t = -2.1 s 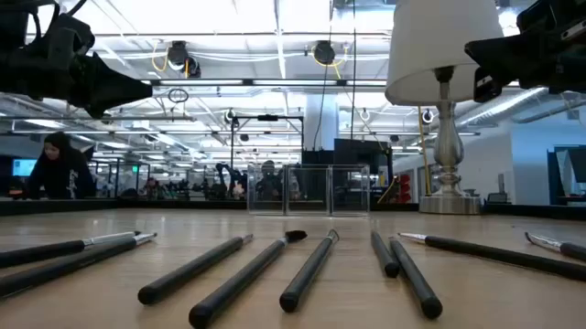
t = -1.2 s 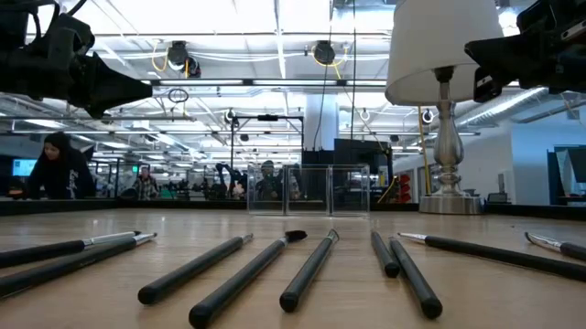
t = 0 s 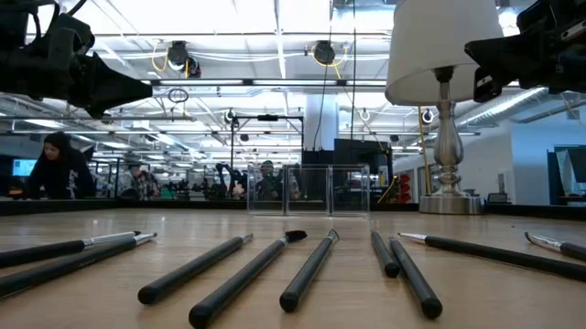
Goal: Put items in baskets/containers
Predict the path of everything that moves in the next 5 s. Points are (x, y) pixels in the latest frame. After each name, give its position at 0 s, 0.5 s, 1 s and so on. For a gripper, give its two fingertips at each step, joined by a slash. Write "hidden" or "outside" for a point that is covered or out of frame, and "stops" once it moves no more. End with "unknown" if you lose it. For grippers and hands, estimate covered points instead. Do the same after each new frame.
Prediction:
robot's left gripper: (152, 93)/(152, 90) (152, 93)/(152, 90) (152, 93)/(152, 90) (152, 93)/(152, 90) (152, 93)/(152, 89) (152, 93)/(152, 90) (152, 93)/(152, 89) (152, 93)/(152, 90) (153, 79)/(153, 75) (146, 43)/(142, 37) (143, 50)/(138, 43)

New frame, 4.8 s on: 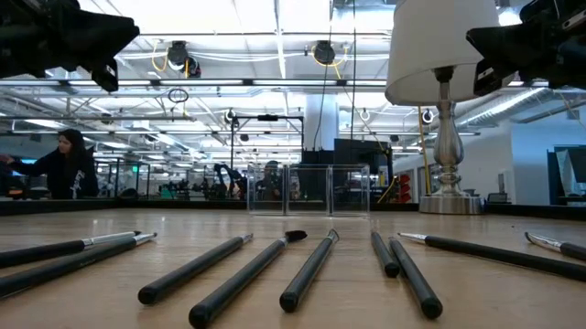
robot's left gripper: (139, 30)/(134, 23) (156, 75)/(153, 68) (161, 72)/(159, 66) (164, 81)/(161, 74) (164, 80)/(161, 73) (165, 83)/(163, 77) (165, 84)/(163, 78) (165, 87)/(163, 81) stops
robot's right gripper: (471, 57)/(471, 57) (467, 41)/(467, 41) (457, 105)/(457, 105) (499, 158)/(483, 158) (556, 172)/(493, 169) (570, 211)/(502, 205) (539, 217)/(481, 210) (559, 220)/(499, 216) (550, 241)/(496, 235) (564, 261)/(507, 255) (565, 282)/(512, 274)

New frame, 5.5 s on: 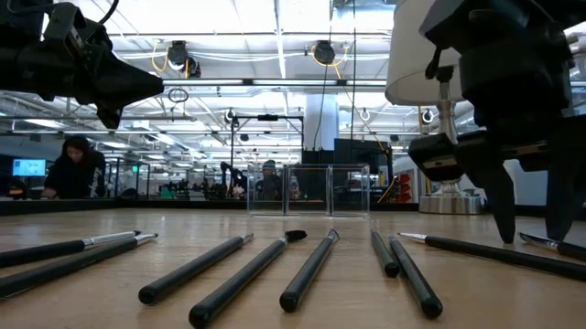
black brush with dark tip: (563, 248) (526, 253) (504, 229) (465, 162) (366, 97) (332, 90) (340, 121) (348, 152) (347, 167) (344, 174) (344, 174)
black brush with fine tip: (502, 254) (423, 255) (380, 255) (390, 255) (400, 256) stops
black makeup brush: (415, 276) (365, 269) (335, 264) stops
slim black makeup brush: (384, 253) (360, 250) (347, 248) stops
black angled brush: (309, 270) (301, 268) (295, 268) stops
clear three-compartment organizer: (309, 190) (309, 190) (309, 190) (309, 190) (309, 190) (309, 190) (309, 190) (309, 190) (301, 190) (296, 190) (296, 190)
robot's right gripper: (573, 292)/(536, 287) (571, 296)/(569, 296) (573, 248)/(573, 248) (461, 148)/(461, 148) (370, 58)/(370, 58) (373, 87)/(373, 87) (378, 105)/(378, 105) (374, 126)/(374, 126) (367, 149)/(366, 149) (379, 126)/(368, 120) (420, 18)/(402, 25)

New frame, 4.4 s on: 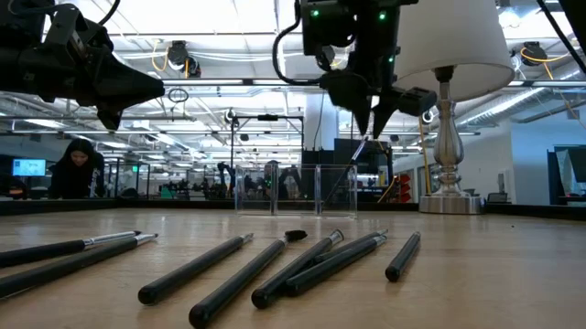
black brush with fine tip: (403, 257) (403, 257) (403, 257) (403, 257) (403, 257) (403, 257) (403, 257) (403, 257) (401, 257) (396, 252) (419, 250)
robot's right gripper: (378, 139)/(368, 135) (409, 50)/(394, 51) (467, 76)/(430, 83) (416, 116)/(392, 116) (409, 104)/(385, 104) (450, 134)/(418, 139) (433, 211)/(411, 209) (423, 249)/(401, 244) (427, 264)/(405, 260) (432, 279)/(431, 279) (446, 214)/(446, 214)

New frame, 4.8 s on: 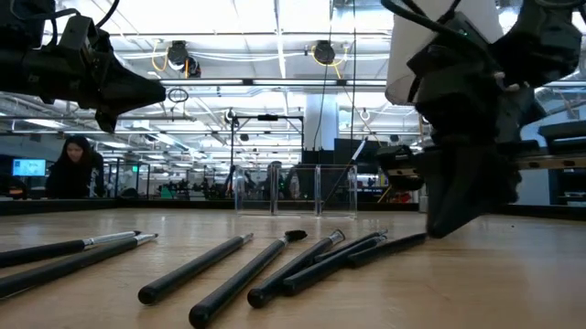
black brush with fine tip: (392, 247) (459, 256) (526, 265) hidden hidden hidden (525, 263) (523, 259) (520, 253) (552, 253) (579, 254)
robot's right gripper: (433, 253)/(433, 253) (445, 165)/(445, 165) (481, 180)/(473, 180) outside/(528, 165) outside outside/(576, 312) (562, 318)/(541, 314) outside (510, 246)/(509, 246) (483, 220)/(483, 220) outside

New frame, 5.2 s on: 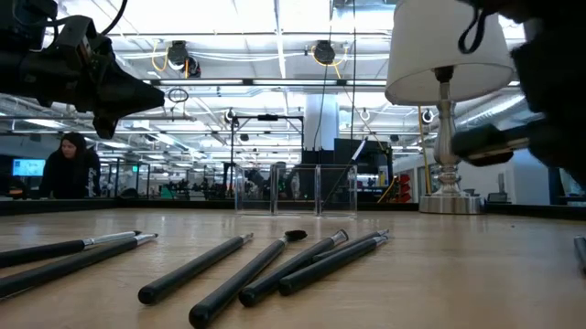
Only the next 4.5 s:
black brush with fine tip: (583, 254) (520, 248) (500, 254) (495, 256) (494, 256) (493, 256) (493, 256) (493, 256) (492, 256) (489, 253)
robot's left gripper: (165, 102)/(164, 96) (165, 102)/(164, 97) (165, 104)/(164, 98) (165, 105)/(164, 100) (164, 106)/(164, 100) (163, 96)/(161, 90) (159, 89)/(155, 84) (158, 93)/(155, 88) stops
robot's right gripper: outside (443, 248)/(443, 248) (422, 190)/(422, 190) (488, 185)/(488, 185) (435, 179)/(435, 179) (392, 174)/(392, 174) (400, 134)/(400, 134) (416, 269)/(416, 269) (546, 323)/(546, 323) outside

